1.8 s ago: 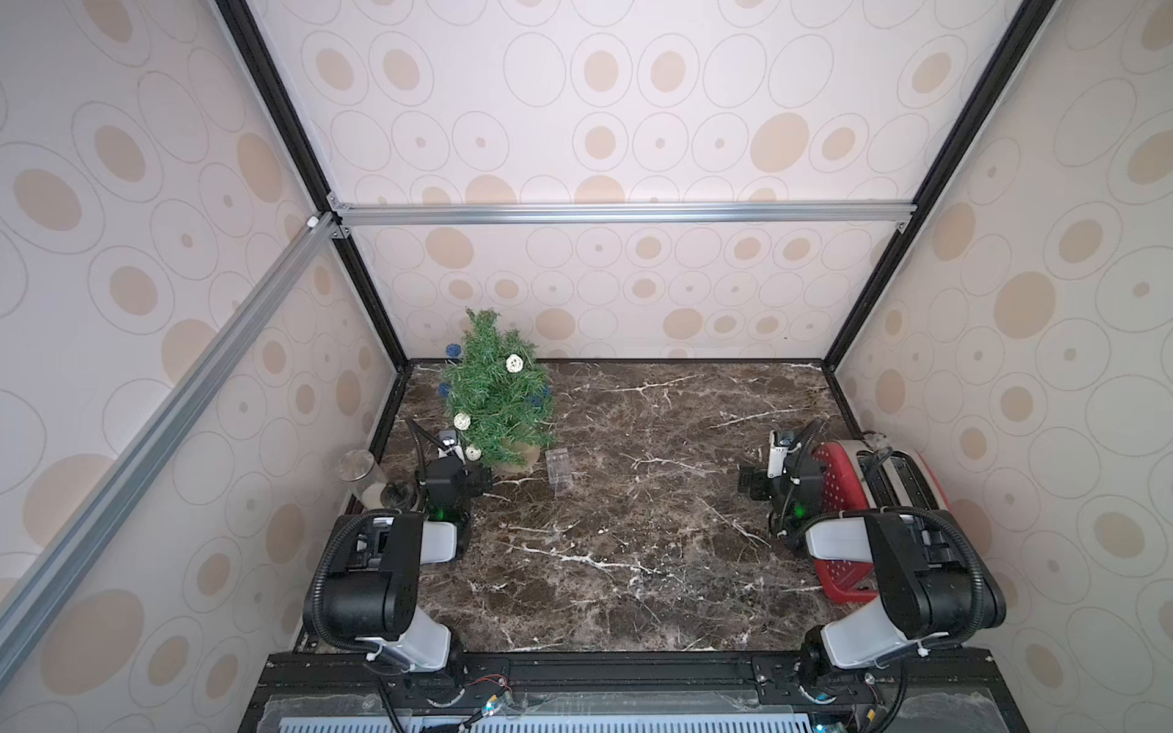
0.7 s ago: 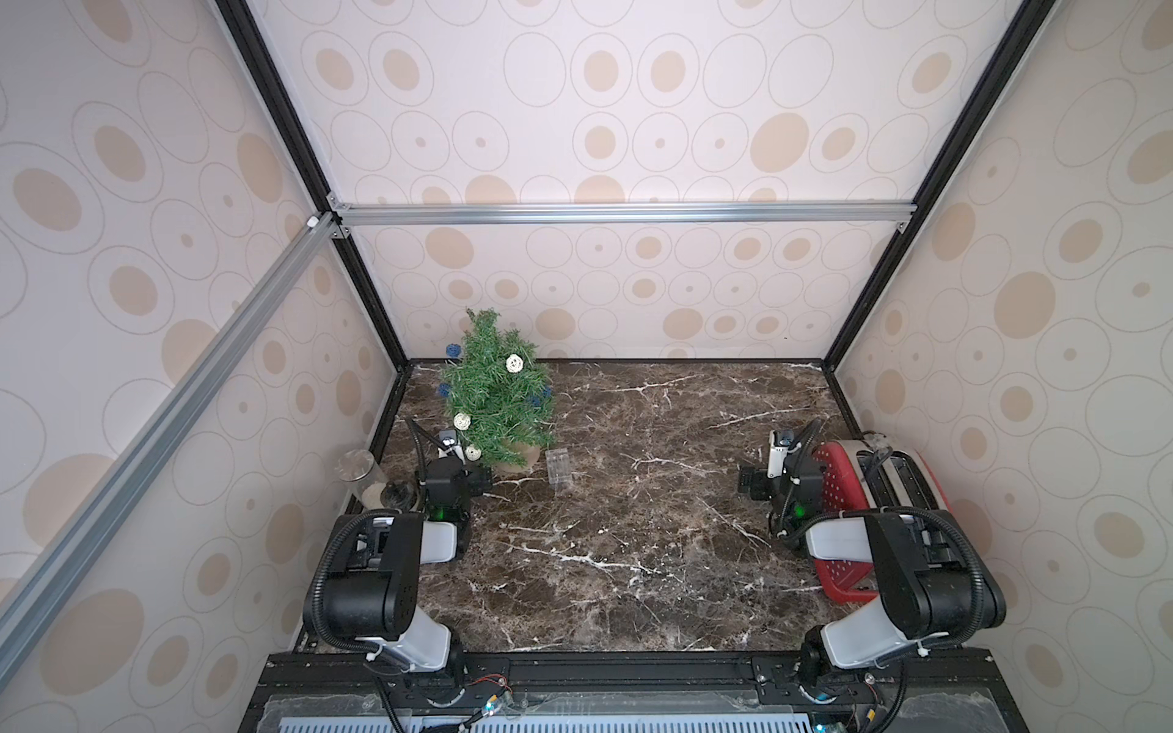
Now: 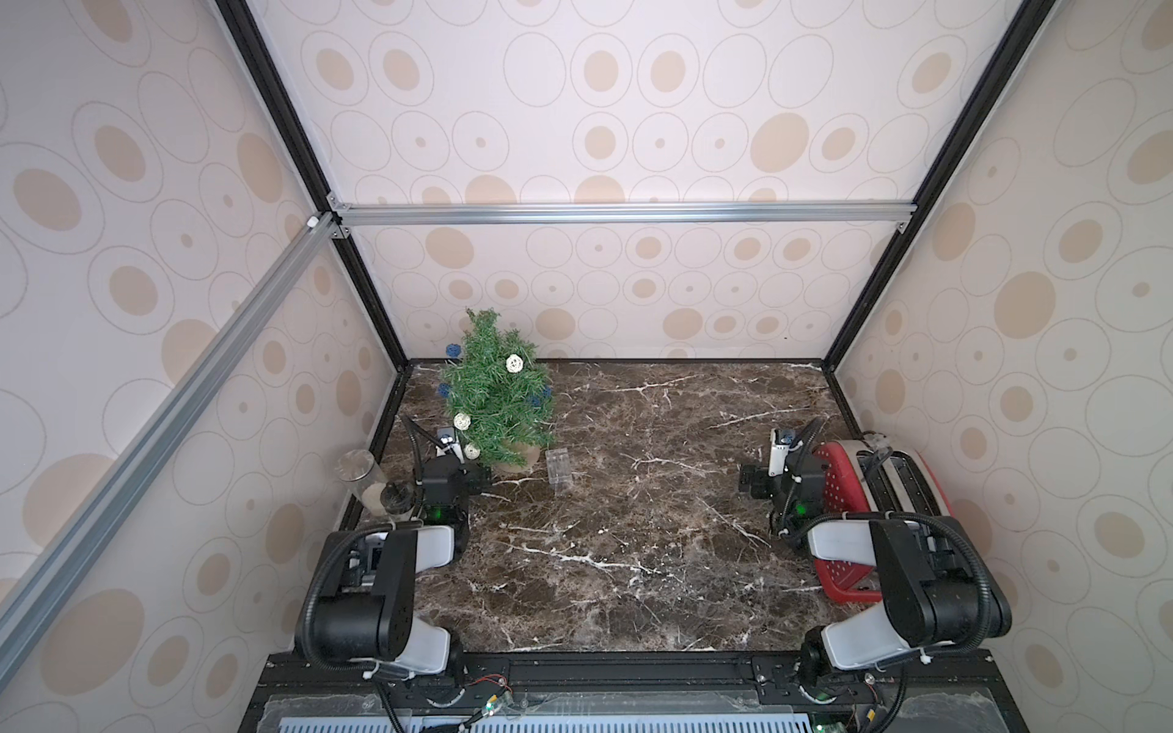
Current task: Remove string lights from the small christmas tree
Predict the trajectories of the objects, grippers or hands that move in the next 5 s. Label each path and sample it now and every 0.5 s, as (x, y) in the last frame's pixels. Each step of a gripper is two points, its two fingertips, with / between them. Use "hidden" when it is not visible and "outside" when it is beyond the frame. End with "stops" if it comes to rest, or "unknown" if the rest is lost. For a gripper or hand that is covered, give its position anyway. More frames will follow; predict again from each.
small green christmas tree: (499, 392) (499, 392) (499, 392) (499, 392) (499, 392) (499, 392) (499, 392) (500, 389) (500, 388) (507, 388) (525, 381)
string lights with blue and white balls: (499, 410) (499, 410) (499, 410) (499, 410) (499, 410) (499, 410) (499, 410) (501, 407) (502, 406) (507, 406) (523, 400)
left gripper: (489, 469)/(489, 480) (478, 453)/(482, 464) (473, 463)/(478, 474) (467, 469)/(472, 480) (459, 473)/(465, 483) (460, 480)/(466, 489) (476, 472)/(482, 481) (484, 448)/(495, 456) (486, 442)/(502, 450) (489, 442)/(509, 452) (505, 433)/(521, 447)
right gripper: (742, 469)/(740, 484) (753, 445)/(751, 458) (747, 440)/(744, 453) (735, 435)/(731, 447) (717, 431)/(714, 442) (711, 428)/(707, 439) (708, 425)/(705, 436) (704, 423)/(701, 434) (698, 423)/(695, 434) (676, 429)/(674, 439) (667, 432)/(665, 442)

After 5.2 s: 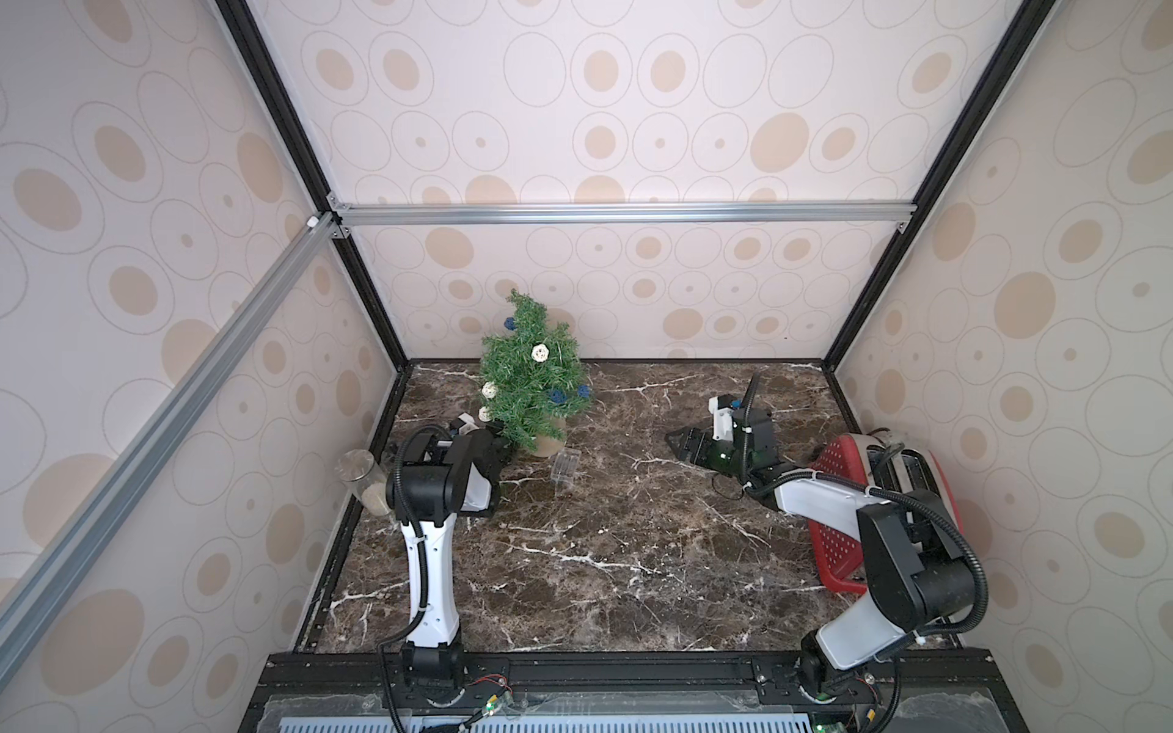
small green christmas tree: (533, 377) (576, 376) (598, 374) (599, 374) (599, 374) (602, 386) (613, 410) (616, 419) stops
string lights with blue and white balls: (530, 398) (567, 396) (585, 398) (586, 398) (586, 398) (589, 408) (596, 432) (598, 442) stops
left gripper: (511, 429)/(526, 443) (549, 429)/(562, 443) (569, 427)/(580, 442) (570, 427)/(581, 442) (570, 425)/(581, 442) (574, 434)/(584, 450) (583, 455)/(588, 472) (580, 461)/(584, 476) (563, 460)/(566, 474) (538, 455)/(543, 468) (501, 418)/(519, 430)
right gripper: (667, 432)/(665, 442) (669, 432)/(667, 442) (669, 431)/(667, 440) (649, 419)/(647, 431) (632, 410)/(630, 426) (632, 422)/(630, 438) (643, 444)/(642, 459) (650, 446)/(648, 461) (665, 440)/(663, 456) (685, 433)/(680, 449) (680, 395)/(668, 412)

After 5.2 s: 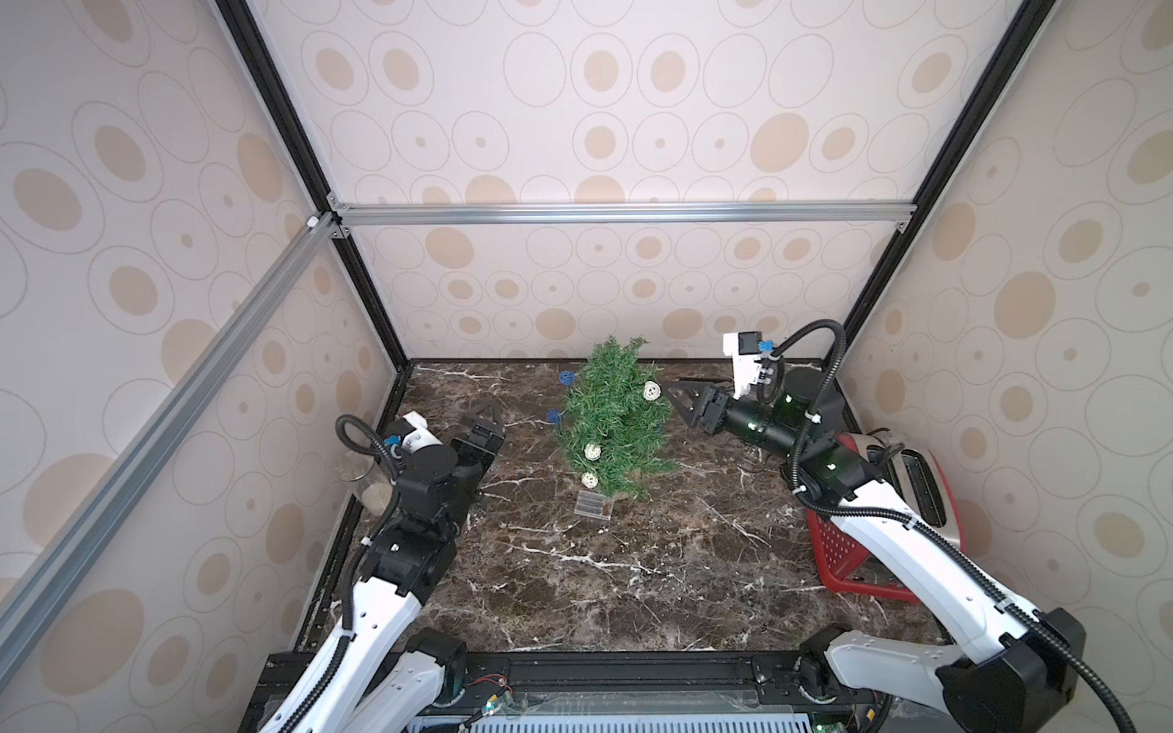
string lights with blue and white balls: (598, 443) (598, 443) (598, 443) (603, 442) (604, 443) (610, 441) (618, 438) (625, 451) (618, 459) (600, 461) (585, 452)
left gripper: (484, 401)/(508, 412) (504, 384)/(530, 391) (515, 387)/(541, 394) (519, 379)/(546, 385) (521, 377)/(550, 385) (525, 373)/(553, 381) (528, 368)/(555, 376) (528, 369)/(555, 378) (538, 382)/(562, 389) (545, 414)/(564, 418) (544, 438)/(562, 445)
right gripper: (678, 377)/(662, 394) (649, 384)/(645, 397) (647, 388)/(645, 396) (649, 376)/(647, 381) (653, 366)/(651, 372) (667, 351)/(666, 357) (687, 334)/(686, 339) (721, 390)/(718, 395) (685, 420)/(681, 425) (604, 425)/(600, 431) (535, 380)/(532, 386)

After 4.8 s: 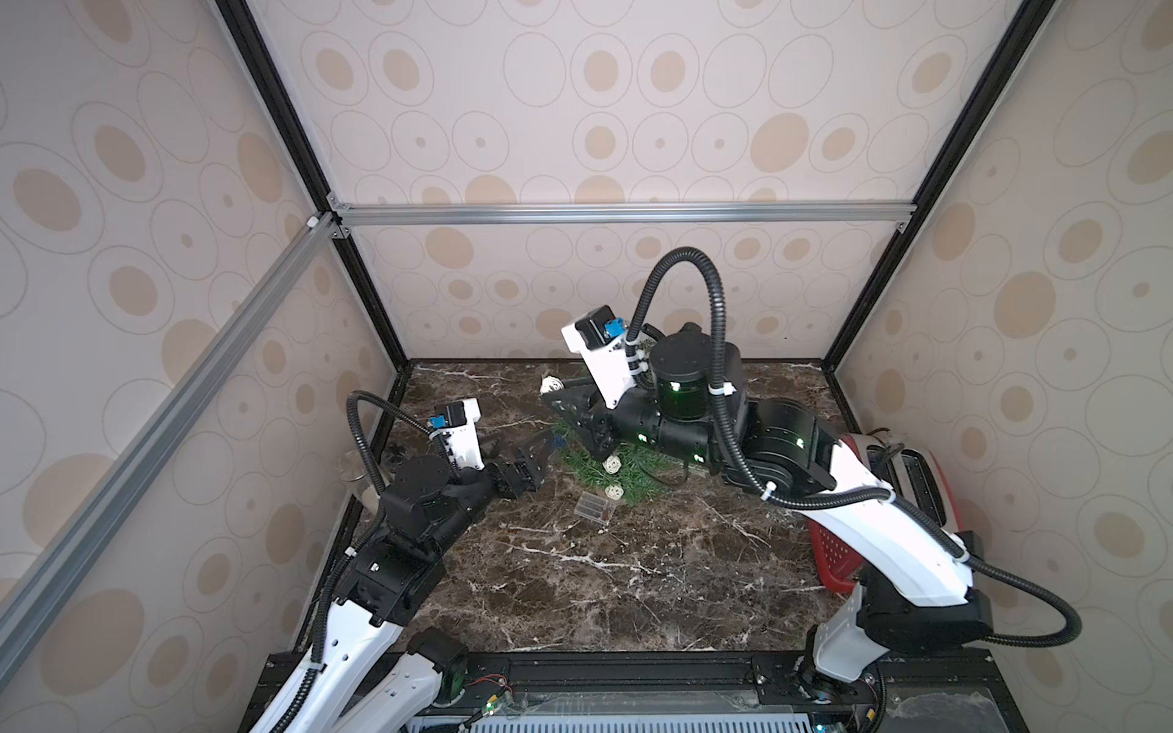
string lights with blue and white balls: (588, 454) (579, 448) (573, 447) (569, 449) (565, 446) (563, 440) (556, 429) (558, 412) (561, 399) (568, 387) (580, 376)
left gripper: (539, 442)/(555, 443) (552, 432)/(571, 446) (556, 421)/(582, 440) (539, 424)/(557, 425) (518, 419)/(534, 415) (493, 394)/(504, 398) (472, 354)/(481, 358) (490, 283)/(499, 288) (507, 246)/(515, 250) (541, 225)/(548, 229) (569, 214)/(576, 217)
right gripper: (544, 392)/(541, 398) (522, 362)/(520, 368) (507, 355)/(505, 360) (517, 373)/(515, 380) (536, 380)/(534, 389) (559, 383)/(555, 392) (626, 353)/(596, 374) (650, 345)/(623, 364) (662, 328)/(649, 339) (654, 319)/(649, 326) (628, 306)/(624, 313)

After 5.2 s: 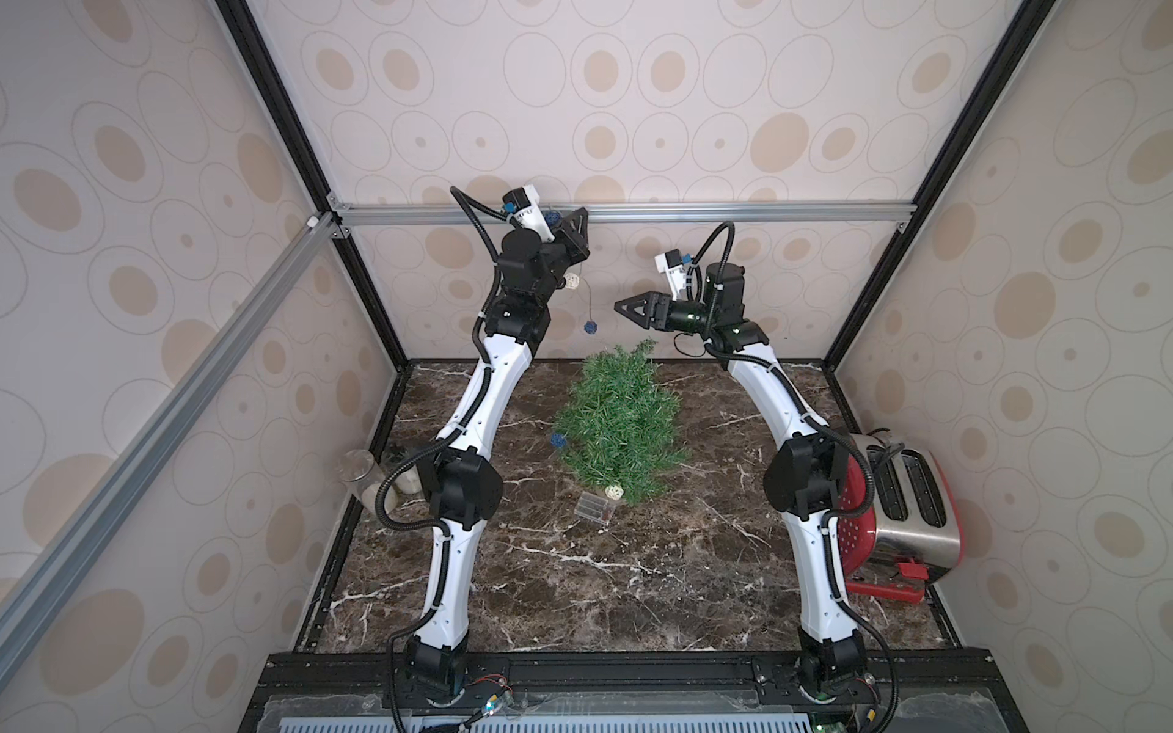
string lights with blue and white balls: (585, 372) (594, 379) (597, 377) (599, 377) (604, 377) (621, 382) (640, 388) (659, 394) (673, 410) (682, 432) (680, 458)
left gripper: (581, 209)/(586, 213) (598, 233)/(603, 236) (610, 227)/(615, 231) (618, 229)/(623, 233) (634, 230)/(638, 235) (621, 241)/(633, 245) (601, 254)/(622, 255) (579, 262)/(609, 262) (553, 275)/(586, 274) (534, 313)/(567, 310) (517, 345)/(552, 339)
right gripper: (618, 301)/(614, 308) (603, 302)/(598, 310) (614, 309)/(605, 317) (636, 302)/(619, 312) (632, 307)/(619, 316) (657, 302)/(648, 310) (690, 295)/(683, 302) (718, 290)/(713, 295) (726, 301)/(722, 307) (731, 330)/(726, 335) (722, 376)/(717, 381)

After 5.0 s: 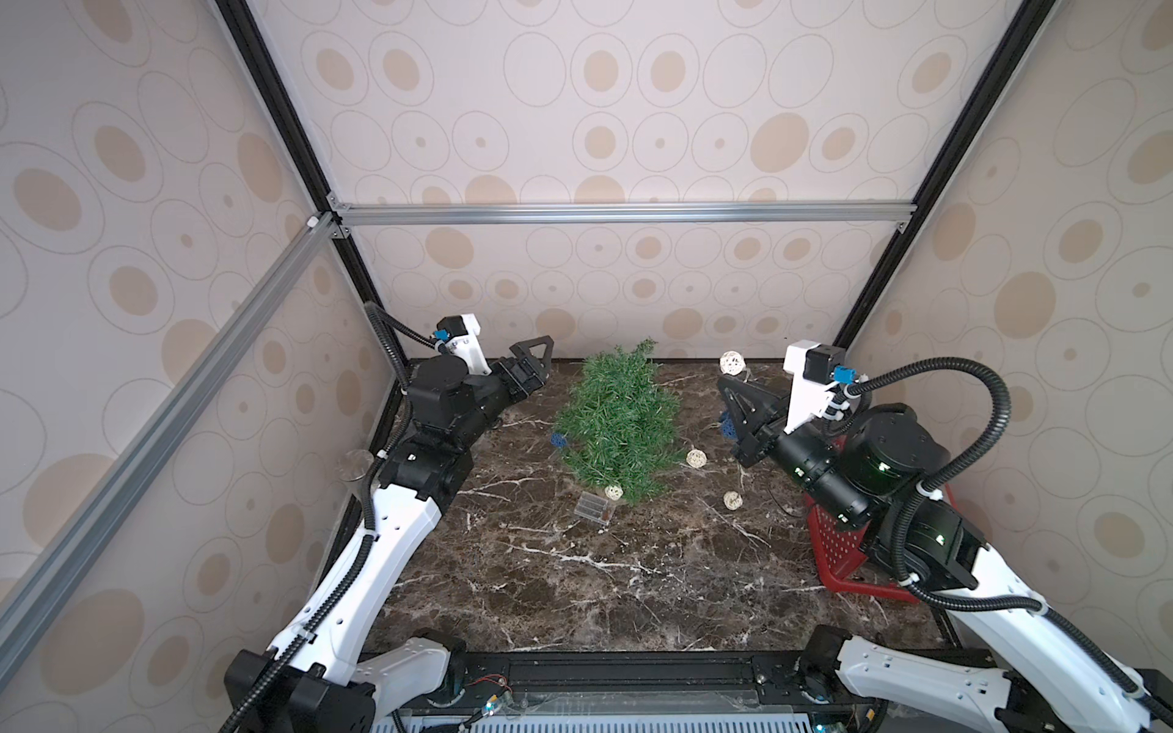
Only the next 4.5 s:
string lights with blue and white balls: (680, 458) (699, 476) (680, 507) (630, 502) (589, 482) (556, 469) (552, 472) (546, 473) (548, 468) (538, 474)
left gripper: (517, 345)/(552, 339) (539, 389)/(573, 382) (556, 423)/(597, 438) (557, 458)/(604, 489) (532, 467)/(585, 490) (509, 470)/(565, 480) (501, 464)/(553, 459) (511, 452)/(563, 456) (503, 453)/(556, 455) (500, 453)/(549, 453)
right gripper: (722, 376)/(717, 381) (756, 409)/(752, 416) (723, 443)/(720, 450) (630, 454)/(628, 461) (563, 417)/(562, 425) (510, 383)/(510, 391) (494, 379)/(494, 386) (479, 383)/(479, 391) (480, 376)/(480, 383) (473, 386)/(473, 393)

